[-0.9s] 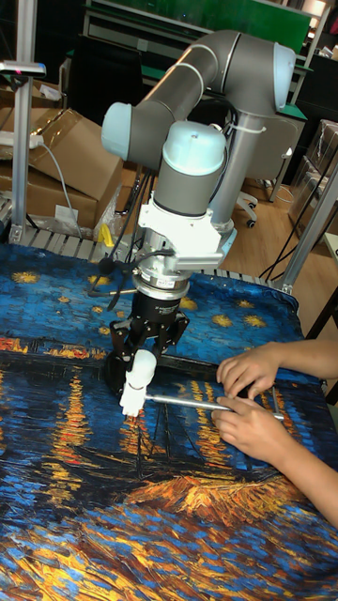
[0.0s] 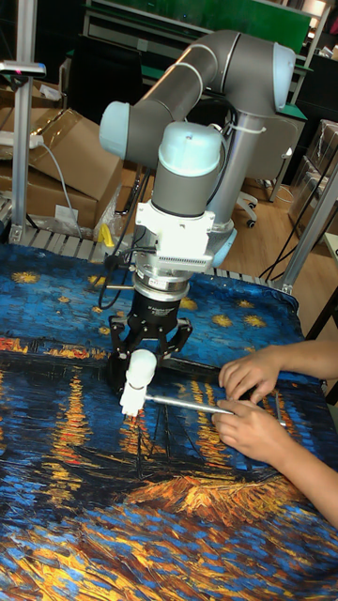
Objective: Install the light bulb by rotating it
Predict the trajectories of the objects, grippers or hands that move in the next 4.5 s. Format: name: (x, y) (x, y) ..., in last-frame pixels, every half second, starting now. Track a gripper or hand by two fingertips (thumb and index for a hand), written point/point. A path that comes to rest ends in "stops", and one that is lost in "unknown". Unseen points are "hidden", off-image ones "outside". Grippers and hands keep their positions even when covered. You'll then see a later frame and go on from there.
white light bulb: (141, 369) (147, 373) (155, 377) (162, 382) (163, 383) (164, 384) (165, 384) (165, 384) (159, 382) (156, 381)
white bulb socket: (133, 399) (140, 403) (147, 407) (155, 412) (155, 415) (157, 415) (158, 415) (158, 415) (153, 413) (149, 412)
black C-clamp: (190, 389) (190, 385) (189, 382) (187, 381) (186, 381) (186, 381) (187, 381) (186, 381) (183, 380) (181, 380)
black two-finger gripper: (121, 371)/(156, 371) (120, 368)/(160, 362) (120, 365)/(159, 355) (121, 358)/(151, 351) (122, 343)/(134, 342) (117, 353)/(126, 353) (111, 364)/(119, 363) (108, 369)/(113, 369) (109, 354)/(114, 355) (110, 345)/(115, 346)
hand on the left: (236, 401)/(217, 404) (241, 397)/(223, 398) (244, 395)/(226, 394) (233, 395)/(211, 398) (184, 387)/(145, 415) (226, 396)/(195, 418) (268, 406)/(246, 421) (301, 414)/(286, 424) outside outside
hand on the right: (253, 402)/(233, 400) (252, 395)/(232, 395) (253, 391)/(232, 390) (256, 392)/(233, 387) (252, 398)/(231, 387) (252, 397)/(232, 386) (252, 397)/(232, 386) (253, 396)/(233, 385) (258, 396)/(239, 384) (261, 396)/(242, 383)

